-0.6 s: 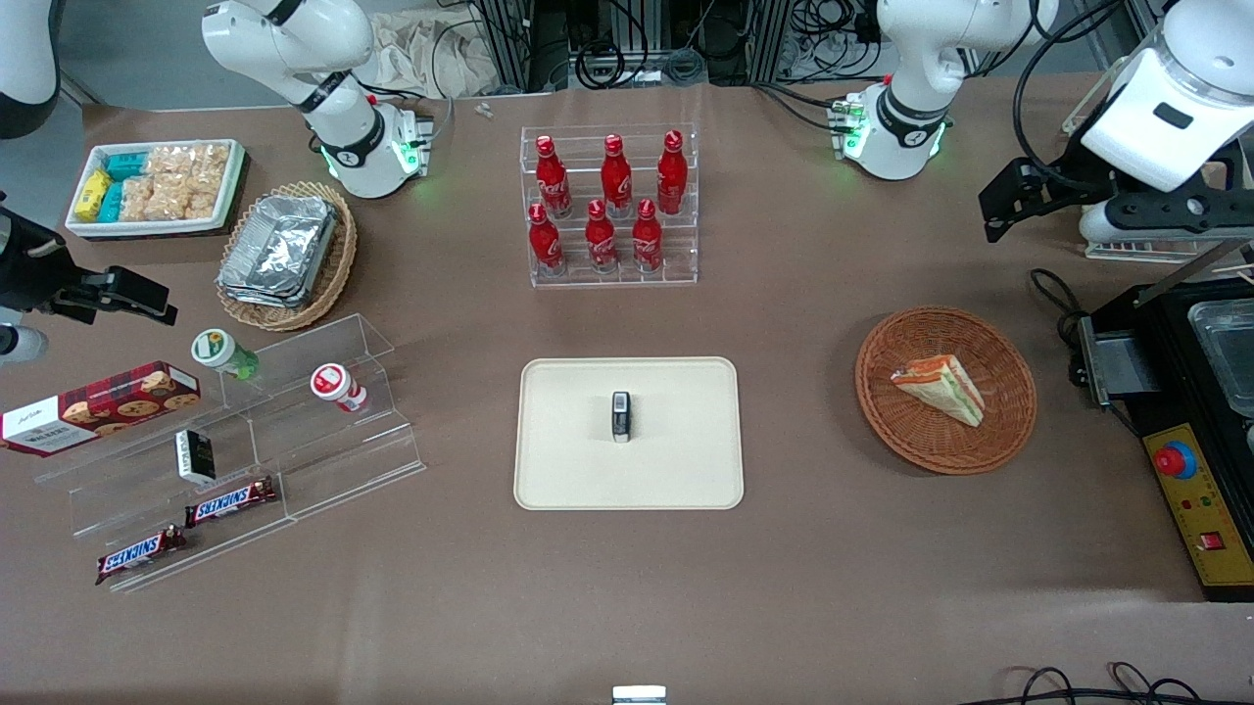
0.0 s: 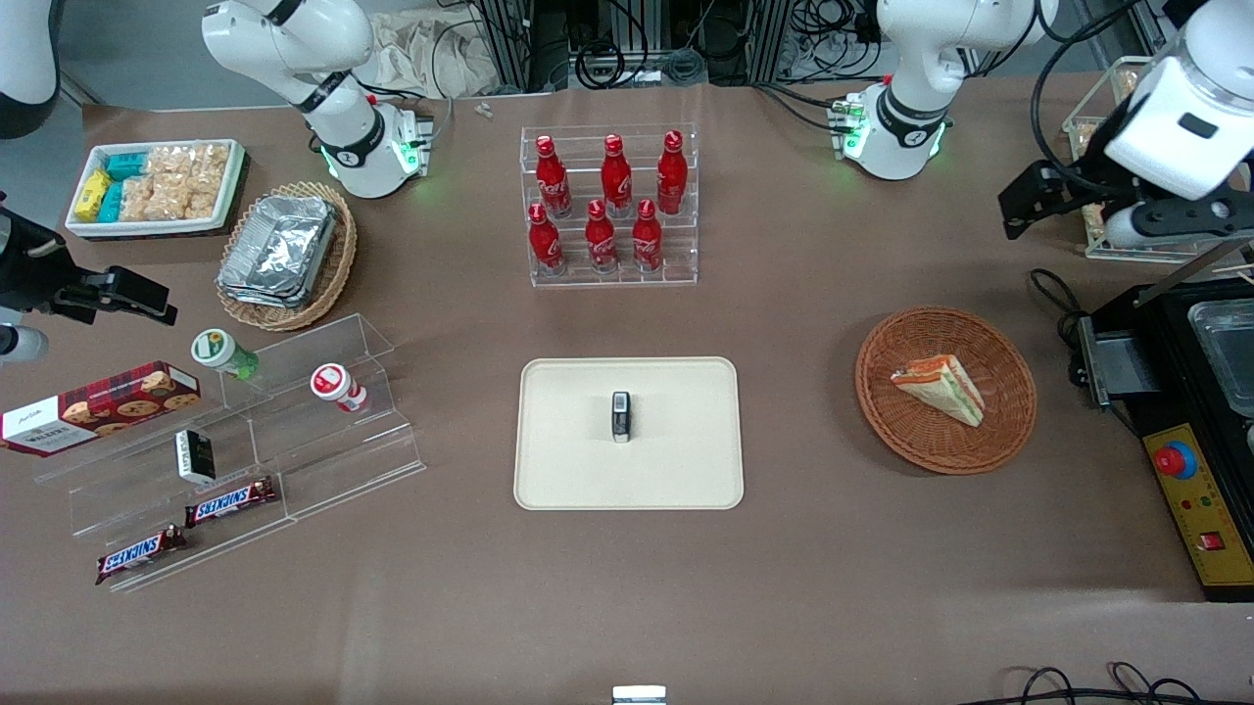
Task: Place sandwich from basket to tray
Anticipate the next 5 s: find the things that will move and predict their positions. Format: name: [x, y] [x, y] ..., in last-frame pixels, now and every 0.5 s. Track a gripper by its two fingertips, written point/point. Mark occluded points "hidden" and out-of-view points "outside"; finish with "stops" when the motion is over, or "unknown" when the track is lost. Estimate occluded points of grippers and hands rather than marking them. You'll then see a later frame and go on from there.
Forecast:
wrapped triangular sandwich: [940, 388] [940, 388] [940, 388] [940, 388] [940, 388] [948, 371] [903, 371] [789, 397] [720, 412] [713, 412] [706, 413]
right gripper: [1011, 237]/[1001, 204] [1005, 306]/[994, 282] [999, 374]/[988, 360] [969, 392]/[970, 374] [939, 411]/[953, 388] [942, 390]/[959, 366] [896, 384]/[916, 365] [777, 406]/[803, 399] [706, 420]/[736, 419] [699, 421]/[728, 420] [692, 422]/[721, 421]

